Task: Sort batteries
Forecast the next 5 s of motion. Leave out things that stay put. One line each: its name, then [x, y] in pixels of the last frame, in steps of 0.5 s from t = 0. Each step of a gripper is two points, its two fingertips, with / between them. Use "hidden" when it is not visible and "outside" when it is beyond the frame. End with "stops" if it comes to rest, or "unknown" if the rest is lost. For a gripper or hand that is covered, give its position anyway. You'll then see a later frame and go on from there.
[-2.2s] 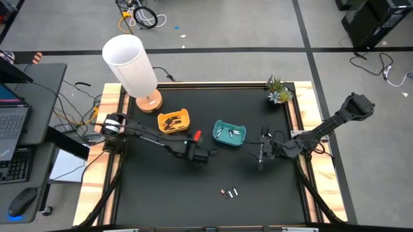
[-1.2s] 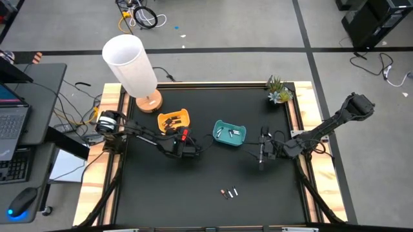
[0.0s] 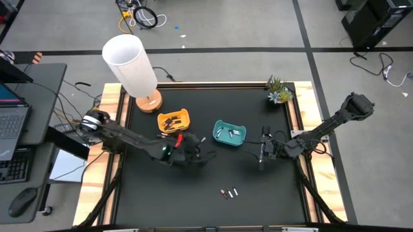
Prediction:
silver and black battery: [203, 140] [191, 133] [208, 135] [220, 130] [226, 132] [230, 133] stops
left gripper: [203, 141]/[201, 139] [191, 135]/[189, 133] [207, 136]/[207, 134] [220, 132]/[219, 130] [224, 132]/[224, 130] [223, 133]/[224, 128] [221, 134]/[222, 128] [212, 138]/[212, 132] [201, 143]/[201, 137] [200, 146]/[201, 141] [201, 148]/[202, 147]
right gripper: [248, 152]/[250, 142] [243, 139]/[246, 131] [235, 132]/[237, 125] [229, 129]/[233, 123] [239, 126]/[243, 120] [239, 126]/[242, 121] [239, 128]/[242, 122] [238, 144]/[241, 138] [232, 173]/[232, 166] [230, 191]/[228, 185] [231, 195]/[229, 190]

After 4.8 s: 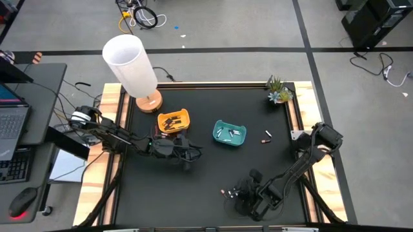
silver and black battery: [235, 191] [235, 191] [235, 191] [235, 191] [235, 191] [235, 191] [235, 190] [236, 189] [237, 188] [237, 186] [236, 168]
right gripper: [232, 195]/[229, 189] [231, 195]/[228, 190] [230, 195]/[227, 190] [228, 196]/[226, 191] [229, 195]/[229, 190] [231, 194]/[234, 189] [233, 193]/[238, 189] [234, 192]/[239, 188] [236, 190]/[239, 187] [236, 188]/[239, 185] [235, 169]/[237, 166]

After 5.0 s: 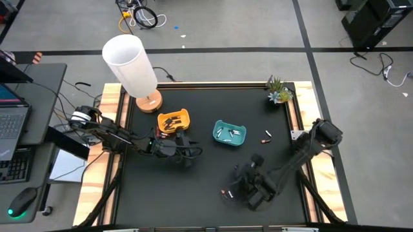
silver and black battery: [236, 168] [236, 151] [237, 134] [233, 129] [229, 130] [227, 132] [225, 135] [224, 139] stops
left gripper: [199, 144]/[199, 142] [196, 128]/[195, 126] [192, 113]/[191, 111] [189, 109]/[188, 107] [180, 122]/[178, 118] [173, 130]/[169, 124] [170, 135]/[165, 130] [168, 139]/[163, 135] [167, 138]/[163, 135] [166, 138]/[163, 135] [168, 137]/[166, 135]
right gripper: [235, 169]/[237, 166] [236, 152]/[237, 149] [237, 134]/[237, 132] [233, 130]/[233, 128] [230, 131]/[229, 129] [229, 129]/[228, 127] [228, 122]/[228, 119] [228, 115]/[228, 113] stops

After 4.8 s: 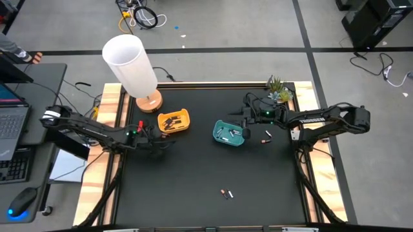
black and copper battery: [163, 136] [171, 136] [179, 135] [175, 119] [177, 125] [179, 125] stops
silver and black battery: [165, 134] hidden hidden hidden hidden [165, 134] [165, 134] hidden hidden hidden [195, 125]
left gripper: [165, 137]/[163, 135] [172, 137]/[171, 134] [179, 137]/[178, 134] [177, 121]/[176, 117] [178, 130]/[176, 124] [172, 144]/[168, 138] [172, 139]/[166, 135] [170, 135]/[164, 132] [168, 134]/[162, 130] [168, 132]/[162, 129] [172, 133]/[167, 130]

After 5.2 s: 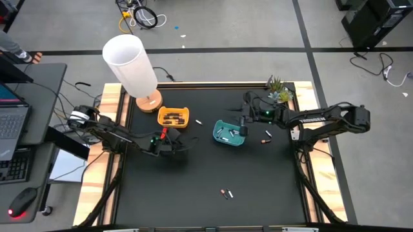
silver and black battery: [198, 122] [204, 114] [208, 110] hidden hidden hidden hidden [228, 131] [229, 130] [231, 130] [228, 134]
left gripper: [174, 133]/[170, 130] [172, 133]/[168, 130] [171, 133]/[167, 130] [171, 133]/[167, 131] [170, 133]/[167, 131] [171, 134]/[169, 132] [176, 138]/[174, 136] [192, 124]/[190, 122] [191, 101]/[189, 99] [179, 96]/[177, 94] [182, 101]/[179, 97]
right gripper: [225, 111]/[226, 108] [215, 112]/[216, 106] [209, 112]/[211, 105] [212, 110]/[213, 104] [214, 108]/[216, 103] [215, 108]/[216, 105] [217, 117]/[218, 114] [226, 130]/[226, 127] [230, 131]/[229, 128] [234, 129]/[233, 126] [245, 128]/[244, 123]

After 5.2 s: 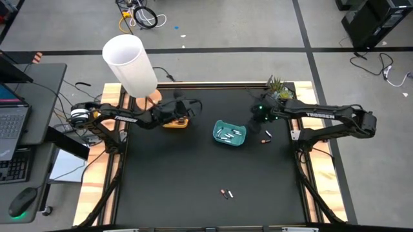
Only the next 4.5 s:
black and copper battery: [265, 141] [265, 141] hidden hidden hidden [228, 135] [218, 137] [208, 139] [206, 140] [205, 140]
left gripper: [183, 103]/[180, 99] [199, 122]/[199, 119] [201, 131]/[201, 130] [201, 138]/[201, 136] [203, 142]/[203, 139] stops
right gripper: [250, 128]/[248, 122] [261, 139]/[259, 133] [264, 143]/[263, 138] [264, 143]/[264, 140] [251, 140]/[251, 138] [232, 137]/[232, 134] [218, 138]/[218, 135] [208, 140]/[208, 138] [206, 142]/[206, 139] [205, 142]/[205, 139]

